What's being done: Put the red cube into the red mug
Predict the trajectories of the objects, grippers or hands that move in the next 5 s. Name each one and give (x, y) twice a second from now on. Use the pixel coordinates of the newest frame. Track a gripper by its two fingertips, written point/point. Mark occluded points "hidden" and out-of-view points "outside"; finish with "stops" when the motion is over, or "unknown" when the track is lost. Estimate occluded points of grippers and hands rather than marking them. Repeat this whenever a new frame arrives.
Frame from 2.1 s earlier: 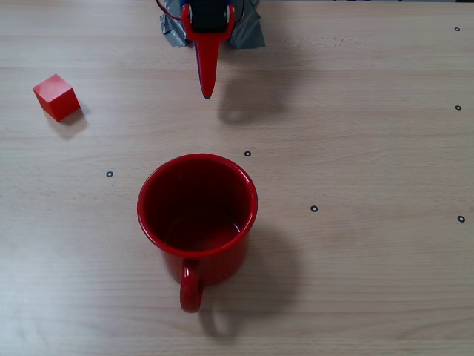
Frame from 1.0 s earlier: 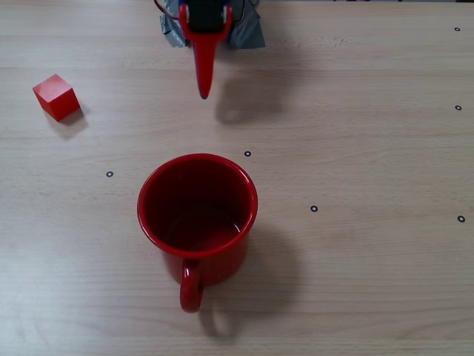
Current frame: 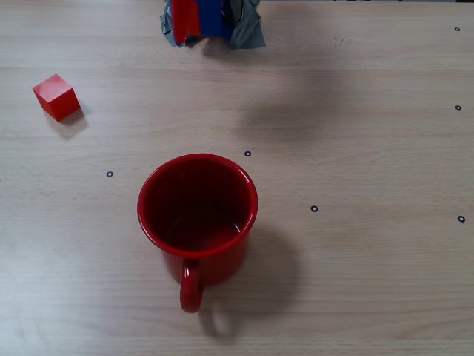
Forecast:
red and blue gripper: (179, 43)/(180, 44) outside outside outside outside (47, 46)/(42, 34) (40, 81)/(36, 65) (51, 104)/(42, 81) (72, 114)/(51, 85) (72, 113)/(54, 85) (64, 107)/(53, 83)

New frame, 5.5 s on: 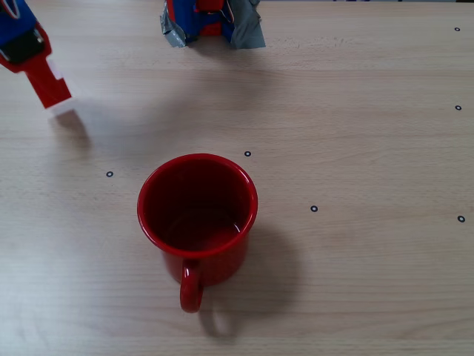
red cube: (52, 90) (41, 66) (30, 42) (44, 37) (101, 33) (158, 43) (176, 86) (192, 131) (207, 176) (198, 199) (188, 222)
red and blue gripper: (57, 102)/(53, 82) (43, 81)/(44, 61) (29, 61)/(36, 41) (38, 59)/(52, 38) (93, 53)/(108, 35) (156, 65)/(162, 41) (175, 106)/(178, 83) (191, 149)/(192, 128) (207, 193)/(207, 172) (196, 205)/(197, 185) (186, 216)/(187, 198)

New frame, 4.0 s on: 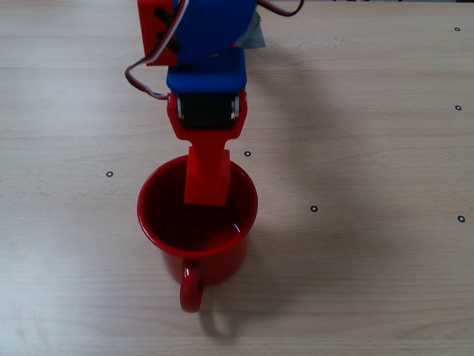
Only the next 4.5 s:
red cube: (207, 176) (198, 199) (188, 222) (181, 237) stops
red and blue gripper: (207, 193)/(207, 172) (196, 205)/(197, 185) (186, 216)/(187, 198) (176, 205)/(178, 192) (165, 136)/(167, 134) (165, 65)/(166, 68) (183, 28)/(183, 31) (204, 67)/(203, 71) (210, 99)/(209, 100) (208, 99)/(208, 101)

